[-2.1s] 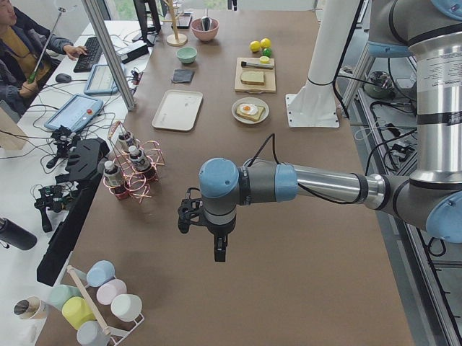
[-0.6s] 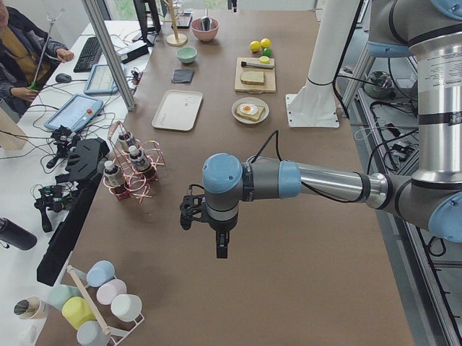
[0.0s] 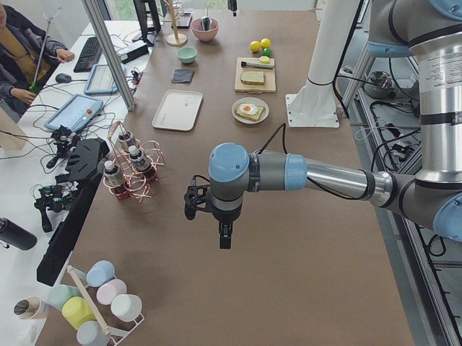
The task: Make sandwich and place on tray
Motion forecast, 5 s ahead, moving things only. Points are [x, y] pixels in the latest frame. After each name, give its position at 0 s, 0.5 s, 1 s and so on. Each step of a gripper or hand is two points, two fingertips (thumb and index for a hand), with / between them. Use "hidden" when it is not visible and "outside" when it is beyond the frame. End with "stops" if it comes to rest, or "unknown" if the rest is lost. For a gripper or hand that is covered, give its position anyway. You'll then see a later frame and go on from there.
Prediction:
plain bread slice: [253, 77] [253, 77] [253, 77] [253, 77] [253, 77] [253, 77] [253, 77] [252, 79] [252, 80] [252, 83] [251, 88]
hand on the left: [33, 92]/[36, 96] [33, 93]/[36, 96] [32, 93]/[35, 97] [32, 92]/[34, 97] [31, 90]/[34, 94] [30, 88]/[33, 91] [29, 85]/[32, 89] stops
robot's left gripper: [225, 245]/[226, 218] [227, 238]/[229, 211] [227, 231]/[229, 205] [228, 232]/[230, 206] [222, 233]/[224, 207] [220, 231]/[221, 205] [221, 232]/[221, 205] [223, 233]/[223, 207] [226, 236]/[226, 209] stops
robot's right gripper: [237, 18]/[235, 13] [238, 30]/[237, 24] [242, 44]/[241, 39] [247, 57]/[247, 53] [250, 71]/[251, 67] [253, 75]/[253, 70] [254, 77]/[255, 73] [255, 78]/[255, 75] [255, 77]/[255, 76] [254, 78]/[254, 78] [253, 83]/[253, 82]

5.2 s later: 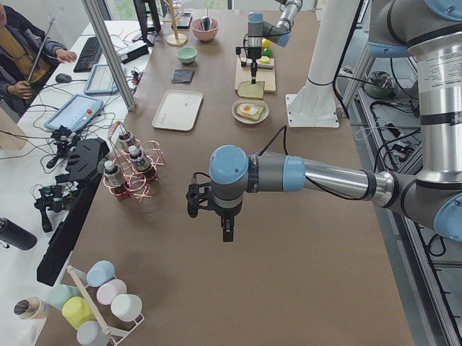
plain bread slice: [251, 89] [251, 96] [251, 102] [250, 106] stops
reacher stick with green handle: [40, 50] [41, 50] [41, 50] [41, 50] [42, 50] [42, 50] [43, 49] [49, 47] [55, 45] [56, 47] [55, 51]
hand on the left: [27, 83]/[31, 87] [28, 83]/[32, 87] [29, 83]/[33, 87] [30, 84]/[34, 87] [31, 82]/[35, 86] [31, 79]/[35, 84] [32, 75]/[36, 81] [39, 75]/[42, 80] [47, 74]/[50, 78] [46, 76]/[48, 80] [41, 78]/[44, 82]
hand on the right: [67, 61]/[76, 58] [67, 61]/[76, 58] [67, 61]/[76, 58] [67, 61]/[76, 58] [63, 60]/[72, 59] [52, 58]/[59, 60] [42, 56]/[47, 61] [47, 57]/[48, 63] [54, 59]/[51, 65] [54, 61]/[49, 67] [51, 63]/[47, 69]
robot's left gripper: [227, 236]/[227, 210] [226, 235]/[226, 208] [225, 234]/[226, 207] [225, 233]/[226, 207] [225, 234]/[226, 207] [225, 234]/[226, 207] [225, 234]/[226, 207] [223, 231]/[224, 205] [213, 206]/[214, 182] [212, 172]/[213, 151] [222, 142]/[223, 124]
robot's right gripper: [254, 86]/[254, 86] [256, 95]/[256, 95] [254, 100]/[254, 99] [253, 102]/[253, 101] [253, 103]/[253, 103] [253, 103]/[253, 102] [252, 103]/[253, 102] [250, 101]/[254, 99] [243, 89]/[248, 87] [236, 75]/[240, 73] [234, 62]/[236, 59]

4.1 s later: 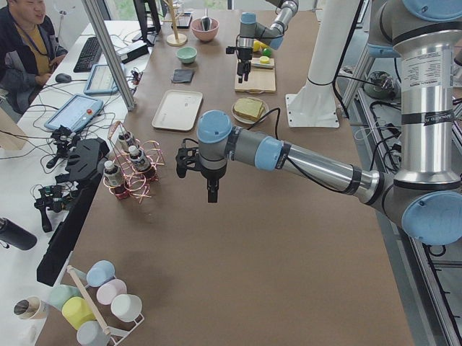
reacher stick with green handle: [57, 45] [56, 48] [55, 52] [54, 55] [58, 52] [63, 49] [61, 47] [54, 47] stops
hand on the left: [49, 74]/[51, 78] [45, 76]/[47, 80] [40, 78]/[43, 83] [36, 81]/[39, 86] [39, 79]/[42, 84] [43, 77]/[45, 81] stops
hand on the right: [56, 60]/[51, 66] [53, 61]/[49, 67] [50, 63]/[47, 69] [48, 65]/[44, 71] [52, 62]/[48, 68] [56, 59]/[52, 65] [55, 58]/[52, 64] [50, 58]/[48, 64] stops
robot's left gripper: [212, 198]/[213, 175] [213, 165]/[214, 144] [225, 137]/[226, 120] [233, 129]/[236, 115] [234, 125]/[237, 115] [239, 126]/[242, 118] [243, 126]/[246, 119] [245, 127]/[248, 121] [246, 127]/[248, 122] [247, 125]/[247, 123] [247, 123]/[247, 122]
robot's right gripper: [241, 85]/[246, 83] [235, 73]/[239, 70] [234, 59]/[236, 56] [235, 50]/[236, 47] stops

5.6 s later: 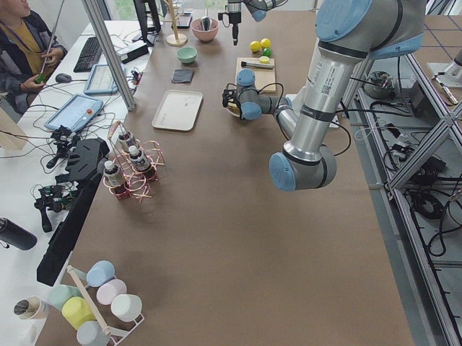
plain bread slice: [243, 103] [224, 100] [204, 98] [187, 98] [175, 104] stops
round white plate: [245, 105] [226, 103] [206, 100] [189, 100] [176, 106] stops
bread slice with fried egg: [244, 106] [225, 103] [206, 101] [188, 100] [175, 107] stops
robot's left gripper: [242, 118]/[242, 117] [234, 116]/[234, 115] [214, 111]/[214, 110] [188, 112]/[188, 112] [177, 120]/[177, 120] [178, 117]/[178, 117] [180, 118]/[180, 118] [179, 122]/[179, 117] [188, 123]/[186, 109] [205, 126]/[203, 111] [211, 128]/[212, 112]
robot's right gripper: [237, 47]/[238, 45] [237, 47]/[238, 44] [240, 43]/[241, 41] [240, 42]/[240, 39] [239, 41]/[239, 38] [238, 40]/[239, 38] [238, 40]/[239, 38] [239, 40]/[239, 38] [240, 40]/[240, 38] [240, 41]/[240, 38] [236, 36]/[235, 33]

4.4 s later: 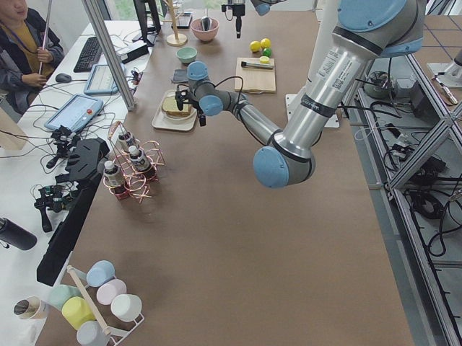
reacher stick with green handle: [46, 32] [49, 32] [52, 33] [53, 33] [50, 32] [47, 32] [43, 31] [39, 31] [36, 33] stops
hand on the right: [42, 48]/[38, 53] [44, 49]/[39, 53] [46, 49]/[41, 53] [46, 49]/[41, 53] [44, 49]/[39, 53] [42, 48]/[37, 52] [40, 47]/[35, 51] [37, 46]/[32, 51] [35, 47]/[30, 52] [32, 47]/[28, 52] [47, 48]/[47, 50]
robot's left gripper: [203, 126]/[200, 111] [211, 127]/[211, 112] [205, 137]/[210, 123] [194, 166]/[204, 150] [195, 211]/[208, 191] [210, 244]/[222, 220] [217, 255]/[227, 229] [209, 261]/[217, 235] [213, 264]/[221, 238] [216, 262]/[224, 236] [219, 263]/[227, 237]
robot's right gripper: [240, 41]/[240, 38] [237, 38]/[236, 35] [233, 28]/[232, 23] [233, 21]/[231, 16] [233, 20]/[232, 14] [234, 20]/[233, 14] [235, 17]/[234, 11] [236, 16]/[235, 10] [237, 15]/[236, 9] [234, 12]/[234, 6] [229, 11]/[230, 5]

